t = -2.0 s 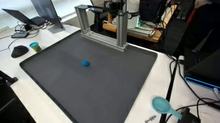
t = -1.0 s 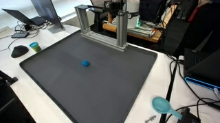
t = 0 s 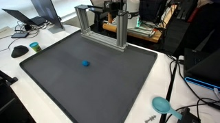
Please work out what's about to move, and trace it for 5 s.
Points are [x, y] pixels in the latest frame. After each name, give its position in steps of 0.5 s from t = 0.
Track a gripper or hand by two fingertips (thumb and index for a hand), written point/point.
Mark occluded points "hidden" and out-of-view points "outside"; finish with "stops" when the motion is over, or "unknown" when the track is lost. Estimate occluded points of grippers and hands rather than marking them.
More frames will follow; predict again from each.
gripper: outside outside [104, 3]/[115, 7] [104, 5]/[116, 8] [103, 5]/[115, 9] [105, 7]/[112, 9] [105, 7]/[112, 9] [105, 7]/[112, 9] [104, 7]/[114, 9] [106, 7]/[112, 9] [106, 7]/[112, 9]

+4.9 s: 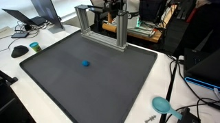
wooden roller: [110, 21] [103, 21] [93, 22] [86, 37] [87, 47] [86, 49] [84, 53] [83, 54] [83, 56] stops
white VR controller: hidden hidden hidden [219, 13] hidden hidden hidden hidden hidden hidden [218, 1]
human hand: outside outside outside [218, 12]/[215, 24] outside outside outside outside outside outside [216, 1]/[211, 8]
gripper: [106, 7]/[112, 9] [101, 4]/[107, 6] [89, 1]/[95, 2] [82, 19]/[88, 21] [82, 32]/[88, 34] [82, 35]/[87, 38] [80, 40]/[85, 43] [80, 41]/[85, 44] [79, 44]/[84, 47] stops

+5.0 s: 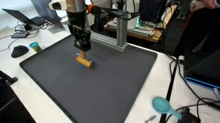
white VR controller: [218, 1] [214, 5] [211, 5] [211, 5] [209, 6] [208, 6] [206, 7] [205, 6] [207, 4] [209, 2] [210, 1]
human hand: [216, 1]/[211, 8] [212, 3]/[206, 12] [209, 3]/[203, 13] [209, 4]/[202, 13] [207, 4]/[200, 14] [205, 5]/[198, 14] [203, 5]/[195, 14] [202, 4]/[194, 13] [203, 3]/[196, 10] [205, 1]/[198, 8] [206, 1]/[200, 6]
gripper: [79, 44]/[85, 47] [79, 46]/[85, 48] [79, 46]/[85, 48] [79, 46]/[84, 49] [80, 46]/[85, 49] [80, 47]/[86, 49] [80, 47]/[86, 49] [80, 47]/[87, 49] [81, 47]/[87, 48] [81, 46]/[88, 47] [82, 46]/[89, 47]

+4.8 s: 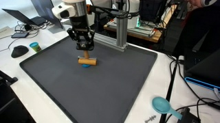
wooden roller: [87, 56] [87, 52] [88, 48] [88, 44] [88, 42] [87, 42] [88, 43] [85, 46] [84, 50] [85, 56] [84, 58]
gripper: [81, 46]/[89, 47] [83, 45]/[90, 45] [83, 41]/[90, 41] [81, 36]/[87, 36] [80, 29]/[86, 30] [81, 27]/[84, 30] [82, 28]/[85, 32] [79, 30]/[80, 33] [80, 34]/[79, 38] [82, 41]/[80, 46] [80, 44]/[78, 49]

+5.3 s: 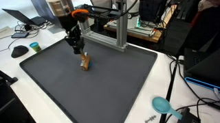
wooden roller: [84, 58] [85, 59] [85, 59] [85, 59] [85, 60] [85, 60] [84, 60] [84, 60] [82, 59] [82, 59] [73, 59]
white VR controller: hidden [210, 2] [203, 6] [200, 7] [201, 6] [202, 4] [200, 2] [196, 2] [194, 3] [193, 3] [197, 2]
human hand: outside [207, 2]/[201, 12] [203, 5]/[194, 14] [201, 6]/[191, 15] [200, 5]/[190, 14] [200, 3]/[190, 13] [197, 1]/[188, 13] [194, 1]/[185, 13] [192, 1]/[183, 14] [191, 2]/[182, 14] [195, 1]/[188, 12]
gripper: [80, 45]/[78, 49] [81, 46]/[79, 50] [80, 46]/[78, 51] [80, 47]/[79, 51] [80, 47]/[79, 51] [80, 47]/[78, 51] [80, 47]/[77, 52] [79, 47]/[76, 52] [78, 47]/[75, 51] [77, 46]/[74, 51] [70, 47]/[67, 52]

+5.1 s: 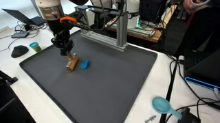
wooden roller: [70, 59] [70, 59] [67, 50] [71, 46] [78, 49] [79, 52] [81, 55] [83, 57] [84, 58] stops
white VR controller: [199, 2] hidden hidden hidden hidden hidden hidden hidden hidden [208, 2] [203, 4]
human hand: [196, 1]/[190, 12] outside outside outside outside outside outside outside outside [206, 1]/[200, 9] [201, 1]/[194, 11]
gripper: [68, 47]/[65, 51] [68, 46]/[65, 51] [63, 36]/[62, 39] [65, 26]/[68, 29] [74, 35]/[81, 38] [74, 37]/[81, 39] [74, 43]/[82, 44] [78, 46]/[86, 46] [78, 48]/[86, 48] stops

